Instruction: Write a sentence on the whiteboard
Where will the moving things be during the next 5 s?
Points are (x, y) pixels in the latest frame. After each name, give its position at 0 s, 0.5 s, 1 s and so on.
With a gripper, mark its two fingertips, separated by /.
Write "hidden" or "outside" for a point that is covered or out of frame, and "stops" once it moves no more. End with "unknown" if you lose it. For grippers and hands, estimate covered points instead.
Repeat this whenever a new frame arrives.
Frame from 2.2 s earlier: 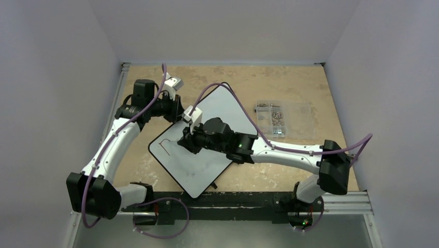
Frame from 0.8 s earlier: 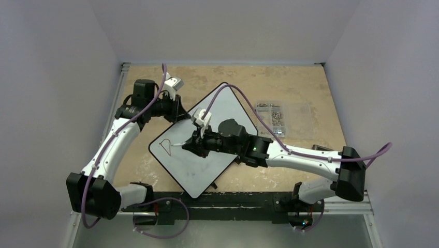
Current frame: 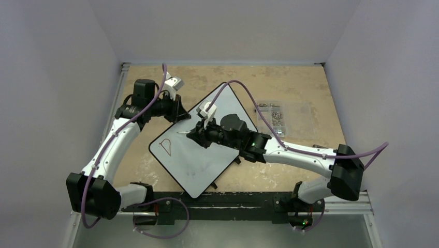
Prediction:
robot's right gripper: (188, 134)/(188, 132) (182, 137)/(182, 136) (181, 137)/(182, 136) (186, 142)/(187, 141) (187, 143)/(188, 141) (182, 138)/(183, 137) (183, 134)/(184, 133) (187, 130)/(188, 129) stops

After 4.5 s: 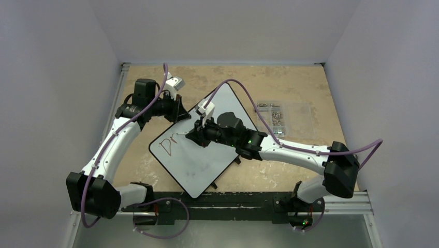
white marker pen: (186, 134) (187, 133) (186, 132) (185, 132) (186, 133) (188, 137) (192, 135) (193, 129) stops
robot's right gripper: (187, 134)/(188, 133) (189, 133)/(190, 132) (189, 132)/(190, 131) (187, 132)/(188, 130) (186, 132)/(187, 131) (188, 137)/(189, 136) (192, 135)/(193, 134) (195, 129)/(196, 127) (194, 130)/(195, 129) (194, 127)/(195, 126) (190, 127)/(191, 126)

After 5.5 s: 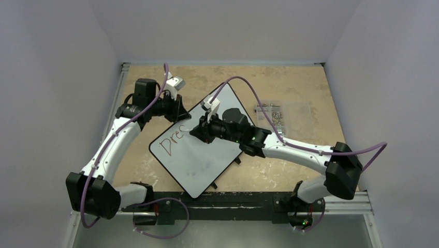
white marker pen: (190, 132) (192, 132) (193, 130) (192, 126) (193, 127) (196, 129) (198, 126) stops
robot's right gripper: (191, 131)/(192, 130) (194, 134)/(195, 133) (195, 131)/(196, 130) (193, 126)/(195, 125) (194, 127)/(196, 126) (197, 129)/(198, 128) (201, 125)/(202, 124) (196, 122)/(198, 121) (197, 124)/(198, 123) (201, 128)/(202, 128) (198, 125)/(199, 124)

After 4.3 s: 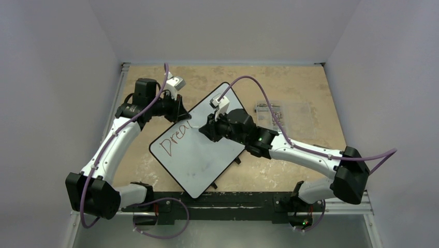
white marker pen: (199, 128) (198, 126) (196, 123) (198, 122) (200, 124) (199, 121) (201, 119) (207, 123) (207, 123) (209, 119) (209, 114)
robot's right gripper: (200, 128)/(202, 127) (200, 128)/(201, 127) (198, 123)/(199, 122) (200, 122)/(201, 121) (203, 125)/(204, 124) (200, 121)/(202, 120) (203, 118)/(204, 117) (208, 123)/(209, 123) (209, 124)/(210, 123) (210, 120)/(211, 119) (211, 111)/(213, 110)

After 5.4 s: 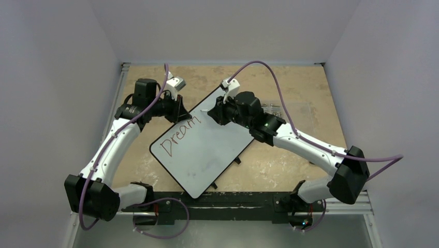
white marker pen: (209, 111) (206, 113) (210, 116) (213, 120) (213, 122) (217, 118) (226, 111) (226, 105) (222, 104) (220, 106) (220, 110)
robot's right gripper: (209, 112)/(210, 111) (206, 114)/(207, 113) (211, 119)/(212, 118) (215, 119)/(216, 119) (214, 123)/(215, 122) (215, 119)/(217, 118) (225, 112)/(226, 112) (228, 106)/(229, 105) (223, 103)/(224, 102) (220, 105)/(221, 105) (220, 111)/(221, 110)

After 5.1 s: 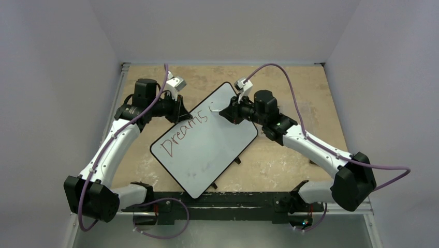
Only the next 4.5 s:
white marker pen: (220, 111) (222, 105) (221, 103) (225, 109) (225, 99) (224, 99) (226, 103) (226, 104) (225, 100) (226, 98)
robot's right gripper: (221, 112)/(222, 111) (223, 106)/(224, 105) (222, 103)/(223, 103) (226, 109)/(227, 109) (225, 100)/(227, 99) (224, 99)/(225, 98) (227, 105)/(228, 104) (227, 106)/(229, 106) (225, 100)/(226, 100) (226, 98)/(228, 97)

